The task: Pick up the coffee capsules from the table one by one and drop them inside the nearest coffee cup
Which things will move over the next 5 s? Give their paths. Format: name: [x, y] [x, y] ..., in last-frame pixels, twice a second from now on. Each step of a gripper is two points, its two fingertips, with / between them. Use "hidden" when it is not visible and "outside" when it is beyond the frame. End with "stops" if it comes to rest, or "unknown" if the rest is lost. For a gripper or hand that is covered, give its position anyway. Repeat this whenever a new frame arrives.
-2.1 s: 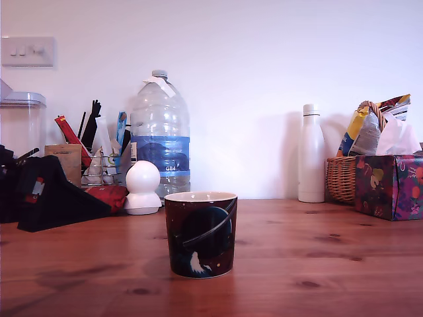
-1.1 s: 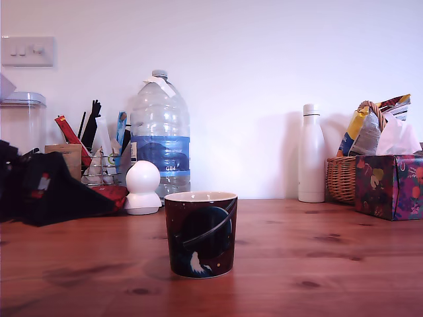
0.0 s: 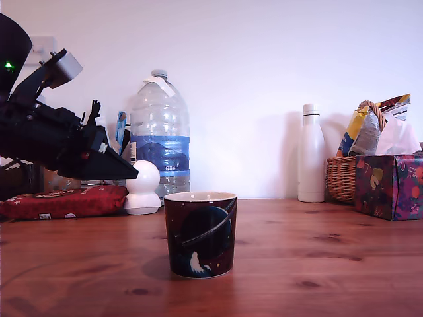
pale green coffee capsule: hidden hidden hidden hidden hidden hidden hidden hidden [167, 234] [154, 236] [132, 240]
gripper: [135, 174]/[136, 174] [145, 183]/[145, 183] [174, 169]/[174, 169] [189, 150]/[189, 150] [211, 175]/[211, 175] [208, 204]/[208, 204] [213, 205]/[213, 205] [209, 228]/[209, 228] [198, 238]/[198, 238] [182, 245]/[182, 245] [158, 249]/[158, 249]

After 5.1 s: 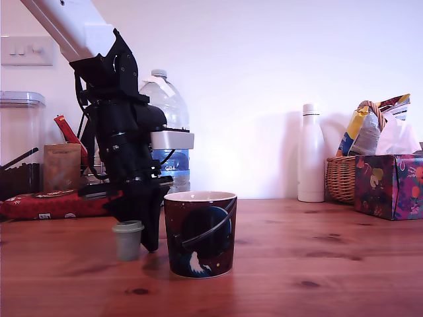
pale green coffee capsule: [128, 240] [121, 243] stops
gripper: [154, 250]/[154, 250] [144, 237]/[144, 237] [174, 221]/[174, 221] [181, 205]/[181, 205] [179, 144]/[179, 144] [170, 133]/[170, 133] [144, 123]/[144, 123] [105, 136]/[105, 136] [71, 187]/[71, 187] [63, 210]/[66, 210] [51, 214]/[74, 211]

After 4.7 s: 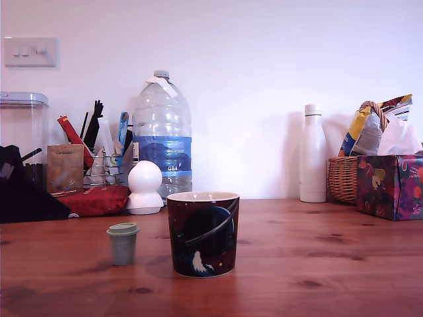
pale green coffee capsule: [123, 244] [123, 244] [123, 244] [123, 244] [123, 244] [123, 244] [123, 237] [119, 209] [115, 180] [120, 156] [164, 129]
gripper: [56, 212]/[68, 211] [51, 212]/[82, 209] [59, 233]/[99, 231] [93, 248]/[132, 249] [106, 245]/[143, 249] [115, 249]/[138, 251] [121, 249]/[132, 251] [126, 228]/[135, 229] [117, 176]/[125, 174] [109, 174]/[117, 171] [160, 143]/[169, 138]

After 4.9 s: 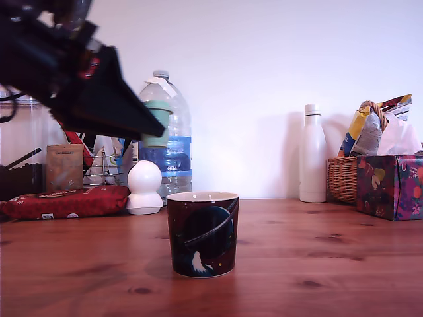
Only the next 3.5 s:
pale green coffee capsule: [156, 124] [195, 150] [196, 168] [197, 182] hidden hidden hidden hidden
gripper: [150, 136]/[159, 131] [188, 159]/[198, 157] [189, 193]/[200, 192] [190, 191]/[201, 190] [186, 188]/[211, 188] [187, 179]/[211, 177] [185, 140]/[192, 138] [106, 134]/[106, 134]

